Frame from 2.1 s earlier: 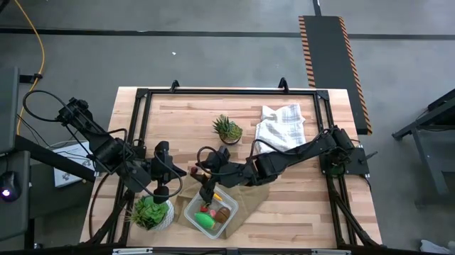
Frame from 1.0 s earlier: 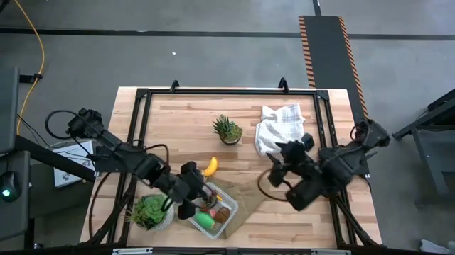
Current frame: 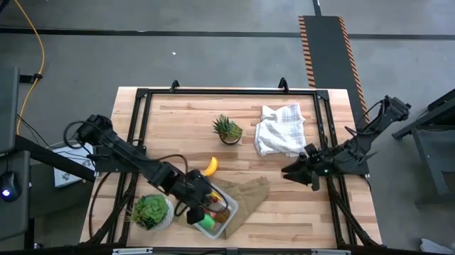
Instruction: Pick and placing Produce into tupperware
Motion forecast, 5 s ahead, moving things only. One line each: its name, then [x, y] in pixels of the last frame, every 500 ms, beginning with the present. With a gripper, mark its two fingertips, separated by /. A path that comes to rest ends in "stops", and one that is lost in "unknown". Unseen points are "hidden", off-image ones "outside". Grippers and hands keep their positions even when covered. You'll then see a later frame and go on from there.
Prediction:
robot's left gripper: [208, 202]/[208, 202] [207, 208]/[207, 208] [209, 206]/[209, 207] [212, 202]/[213, 206] [216, 173]/[219, 177] [211, 154]/[220, 160] [209, 158]/[218, 164] [204, 160]/[215, 166] [207, 166]/[217, 172] stops
robot's right gripper: [283, 176]/[281, 171] [283, 179]/[281, 173] [283, 179]/[281, 173] [283, 179]/[282, 173] [283, 178]/[281, 171] [281, 165]/[281, 159] [293, 166]/[292, 159] [304, 162]/[301, 155] stops

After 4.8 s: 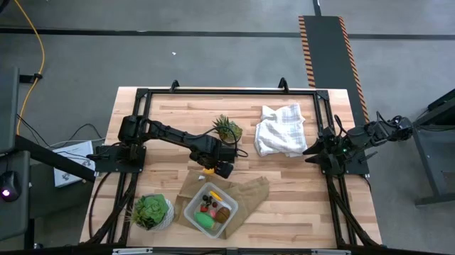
yellow banana: [210, 167] [210, 167] [210, 168] [220, 164] [233, 157] [242, 146] [237, 139] [241, 130] [209, 116] [191, 120] [194, 153]
robot's left gripper: [209, 166]/[217, 171] [210, 166]/[215, 170] [210, 169]/[215, 173] [216, 170]/[221, 174] [235, 163]/[240, 167] [240, 149]/[244, 154] [228, 145]/[231, 151] [238, 132]/[240, 139] [209, 117]/[210, 124] [189, 119]/[190, 127] [192, 154]/[192, 160]
robot's right gripper: [304, 161]/[302, 154] [304, 160]/[302, 154] [304, 160]/[302, 154] [304, 160]/[302, 154] [304, 160]/[302, 154] [304, 160]/[302, 154] [301, 152]/[301, 146] [300, 142]/[300, 137] [300, 137]/[301, 133] [300, 132]/[302, 129] [296, 134]/[298, 131]

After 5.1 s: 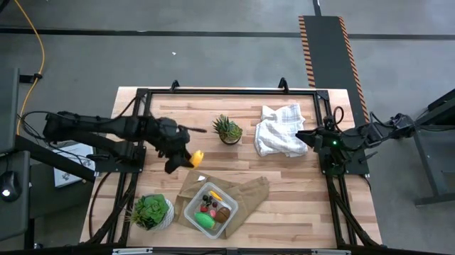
yellow banana: [194, 160] [195, 182] [202, 187] [207, 196] [211, 200] stops
robot's left gripper: [193, 161]/[193, 166] [194, 182]/[192, 188] [200, 187]/[199, 194] [207, 194]/[206, 200] [208, 200]/[207, 207] [210, 203]/[210, 210] [210, 203]/[210, 210] [209, 204]/[210, 213] [210, 206]/[212, 215] [220, 175]/[221, 184] [205, 157]/[205, 157]
robot's right gripper: [295, 134]/[297, 132] [293, 135]/[295, 133] [293, 135]/[295, 133] [293, 140]/[295, 136] [292, 145]/[294, 140] [292, 152]/[293, 147] [295, 154]/[295, 149] [296, 155]/[296, 150] [298, 158]/[296, 152] [319, 143]/[316, 141] [326, 147]/[326, 147]

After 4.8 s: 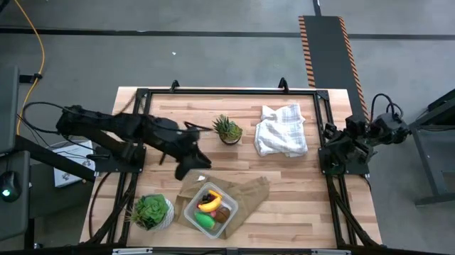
robot's left gripper: [212, 165]/[212, 168] [189, 134]/[189, 134] [164, 118]/[164, 119] [151, 121]/[151, 121] [154, 129]/[154, 129] [159, 134]/[159, 134] [168, 143]/[168, 143] [176, 154]/[176, 154] [177, 155]/[177, 155] stops
robot's right gripper: [323, 147]/[323, 147] [332, 143]/[332, 143] [329, 129]/[329, 129] [320, 134]/[320, 134] [322, 135]/[322, 135] [319, 137]/[319, 137] [316, 139]/[316, 139] [304, 147]/[304, 147] [294, 139]/[294, 139] [287, 138]/[287, 138] [287, 136]/[287, 136]

